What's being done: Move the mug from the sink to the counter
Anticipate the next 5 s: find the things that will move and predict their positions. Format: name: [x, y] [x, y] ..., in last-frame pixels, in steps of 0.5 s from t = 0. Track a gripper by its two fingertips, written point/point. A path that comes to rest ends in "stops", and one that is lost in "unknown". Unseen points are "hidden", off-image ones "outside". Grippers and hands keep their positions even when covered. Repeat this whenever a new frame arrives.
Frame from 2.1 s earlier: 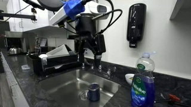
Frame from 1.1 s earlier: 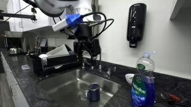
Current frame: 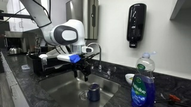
dark blue mug: [94, 92] [94, 92] [94, 92] [94, 92] [94, 92] [94, 92] [94, 92] [94, 92] [94, 90] [94, 82] [95, 74]
black two-finger gripper: [76, 77]/[86, 81] [76, 79]/[87, 83] [76, 81]/[87, 85] [77, 84]/[87, 88] [81, 88]/[90, 92] [83, 92]/[91, 96] [85, 95]/[93, 100] [88, 98]/[90, 99] [88, 95]/[90, 97] [87, 89]/[90, 90] [87, 81]/[89, 82]

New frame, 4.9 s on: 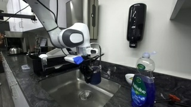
dark blue mug: [95, 75] [96, 70] [103, 72] [111, 74] [117, 77] [122, 79] [126, 81] stops
black two-finger gripper: [87, 82]/[89, 83] [87, 75]/[89, 76] [94, 76]/[96, 77] [102, 78]/[103, 79] [107, 80]/[109, 81] [113, 82]/[114, 83] [116, 84]/[117, 85] [116, 84]/[117, 86] [115, 82]/[117, 85] [114, 75]/[118, 79] [105, 68]/[109, 72]

